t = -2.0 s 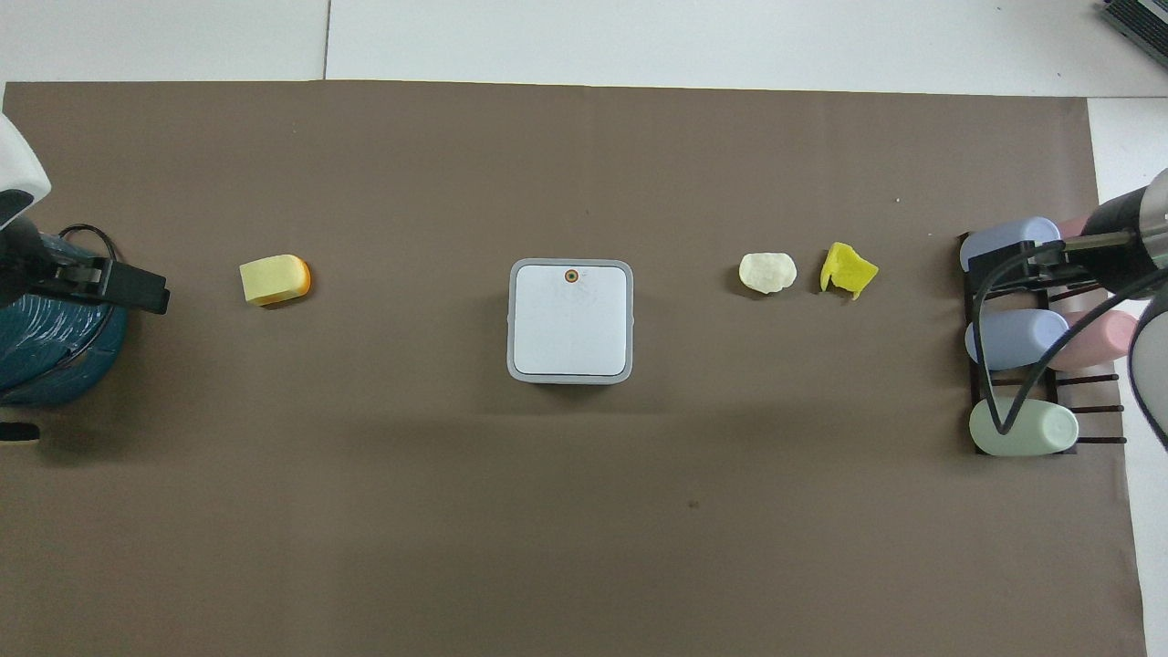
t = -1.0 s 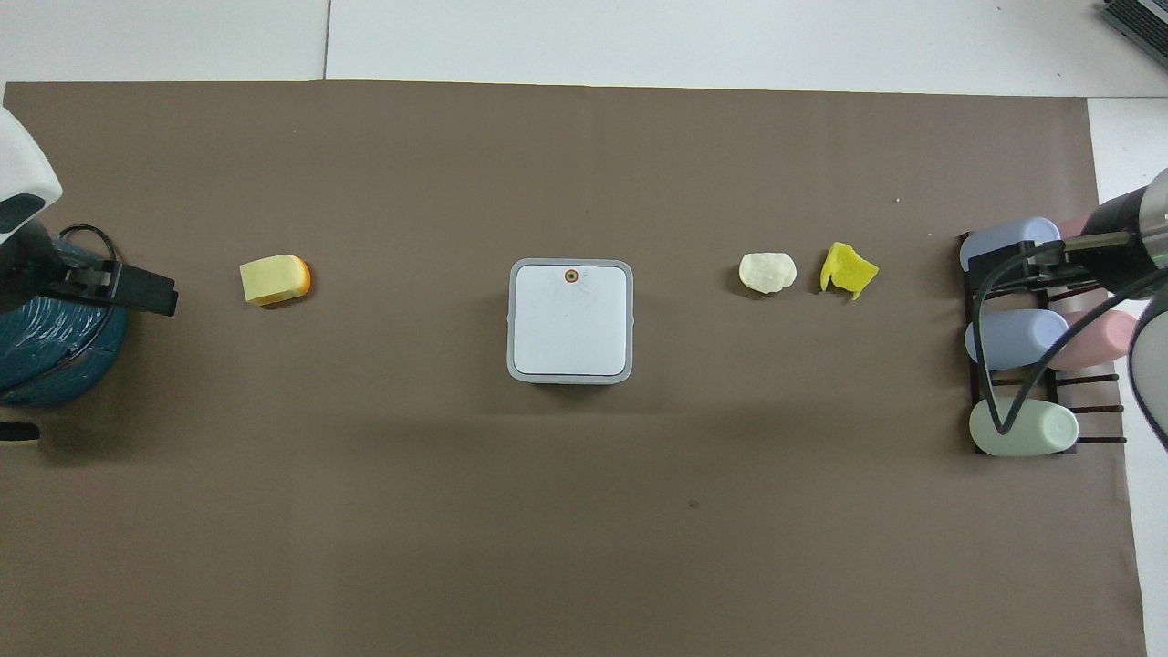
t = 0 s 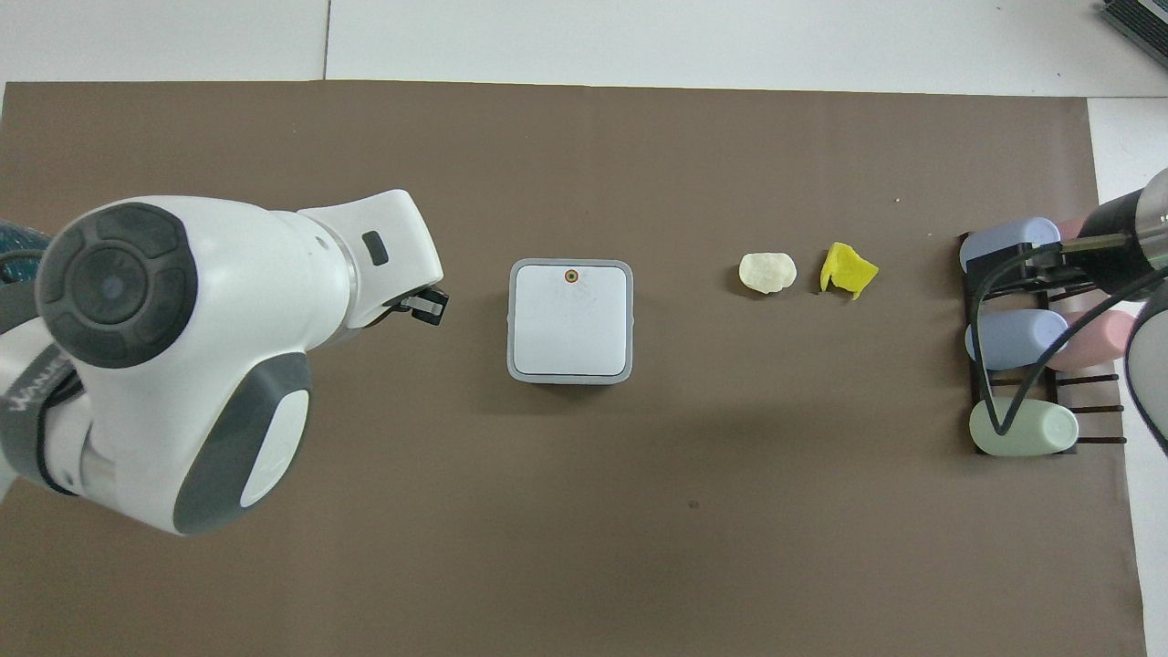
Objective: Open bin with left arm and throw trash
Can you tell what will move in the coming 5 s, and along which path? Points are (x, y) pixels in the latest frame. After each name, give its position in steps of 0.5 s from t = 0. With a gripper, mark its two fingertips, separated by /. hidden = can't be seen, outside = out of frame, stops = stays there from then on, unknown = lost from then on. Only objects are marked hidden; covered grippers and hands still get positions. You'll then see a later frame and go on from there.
white bin lid: (571, 321) (571, 321) (571, 321) (571, 321) (571, 322) (569, 358) stops
pale cream scrap: (766, 272) (766, 272) (766, 272) (766, 272) (766, 272) (766, 272) (766, 266) (745, 231) (632, 255) (591, 301) (578, 330)
left gripper: (445, 301)/(438, 319) (551, 296)/(544, 312) (570, 290)/(562, 307) (599, 289)/(593, 303) (596, 301)/(589, 317) (543, 369)/(535, 388) (402, 315)/(399, 333) (359, 283)/(355, 299) (332, 272)/(326, 289) (319, 274)/(311, 294) (306, 281)/(295, 305)
right gripper: (969, 263)/(973, 285) (951, 265)/(954, 287) (924, 261)/(928, 283) (770, 256)/(775, 278) (739, 265)/(747, 292) (745, 265)/(752, 292) (753, 260)/(760, 285) (725, 214)/(728, 240) (612, 233)/(615, 262) (567, 267)/(572, 294) (551, 271)/(554, 302)

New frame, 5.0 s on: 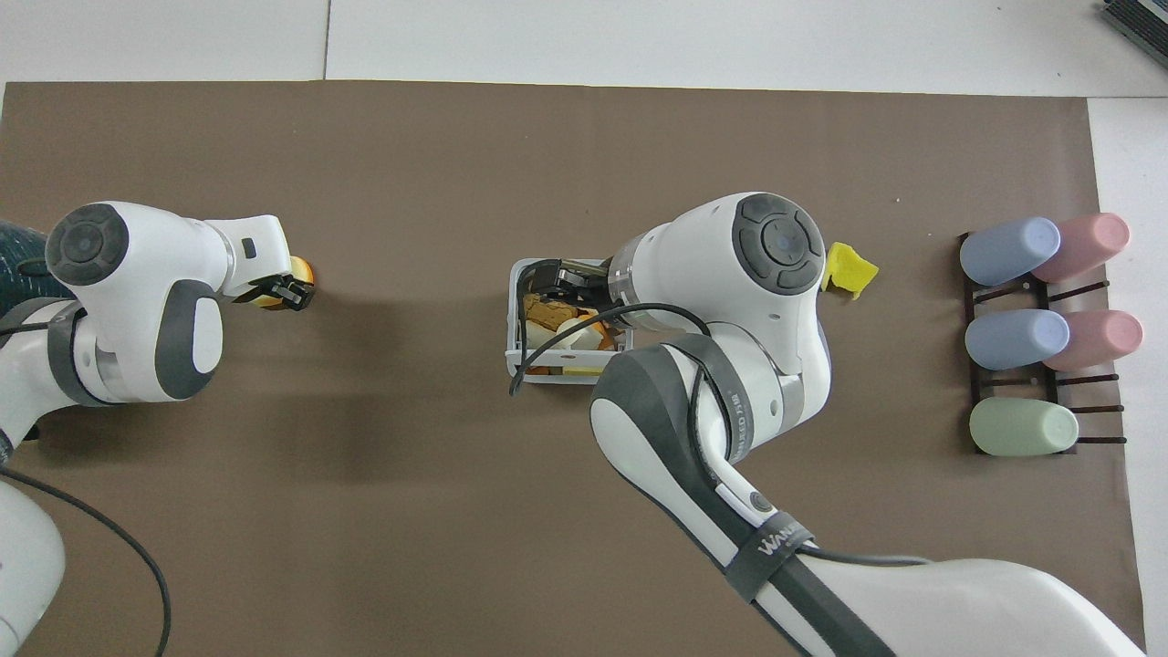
yellow chunk with orange rind: (281, 281) (285, 274) (346, 259) (431, 264) (511, 279) (542, 288) (599, 299) (599, 299) (599, 299) hidden hidden
bright yellow scrap: (847, 270) hidden (847, 270) (847, 270) (847, 270) (850, 268) (853, 258) (778, 260) (597, 296) (579, 309) (570, 314)
left gripper: (307, 281)/(296, 305) (303, 272)/(292, 299) (366, 264)/(355, 289) (451, 263)/(440, 288) (533, 274)/(524, 296) (543, 277)/(535, 299) (510, 273)/(506, 295) (381, 264)/(377, 287) (263, 269)/(259, 295) (252, 281)/(246, 308) (224, 273)/(221, 298)
right gripper: (548, 274)/(551, 305) (618, 221)/(618, 243) (767, 208)/(769, 231) (801, 241)/(805, 267) (821, 261)/(827, 287) (826, 259)/(832, 284) (833, 244)/(838, 267) (756, 225)/(760, 249) (577, 245)/(581, 271) (551, 267)/(554, 291) (537, 267)/(540, 291)

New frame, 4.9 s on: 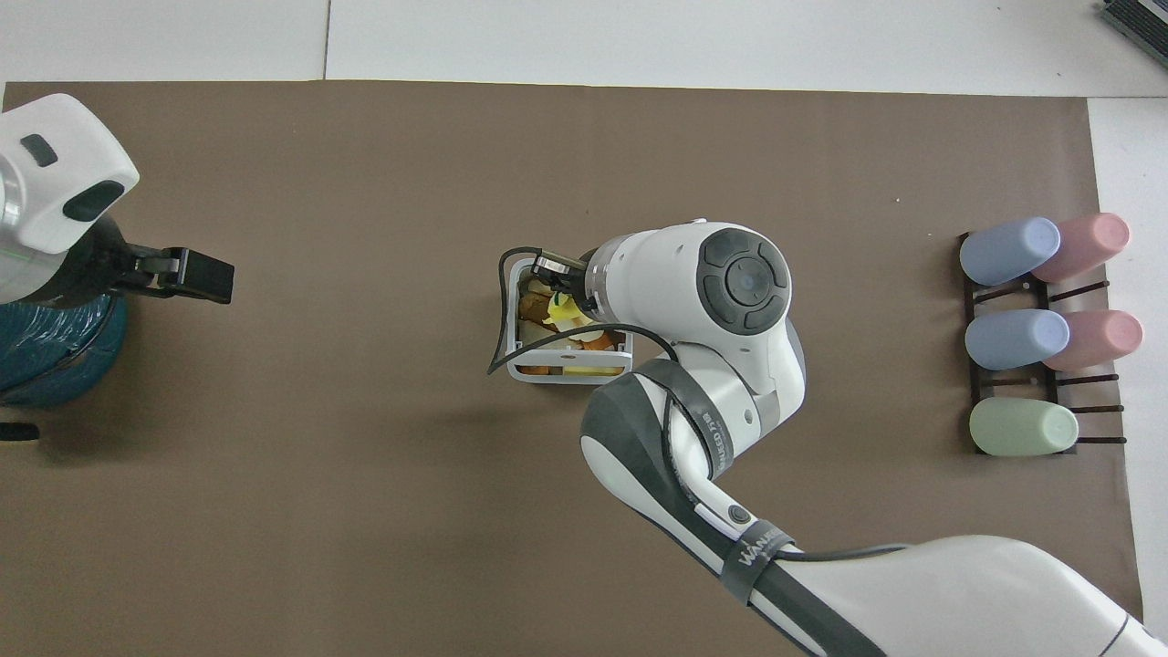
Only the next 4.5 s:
left gripper: (234, 272)/(230, 297) (182, 277)/(180, 300) (161, 279)/(159, 301) stops
right gripper: (540, 268)/(544, 292) (525, 261)/(526, 286) (514, 238)/(512, 262) (591, 190)/(588, 211) (791, 188)/(789, 211) (972, 220)/(973, 246) (1025, 241)/(1027, 268) (1017, 255)/(1019, 283) (1012, 281)/(1014, 309) (1015, 283)/(1017, 310)

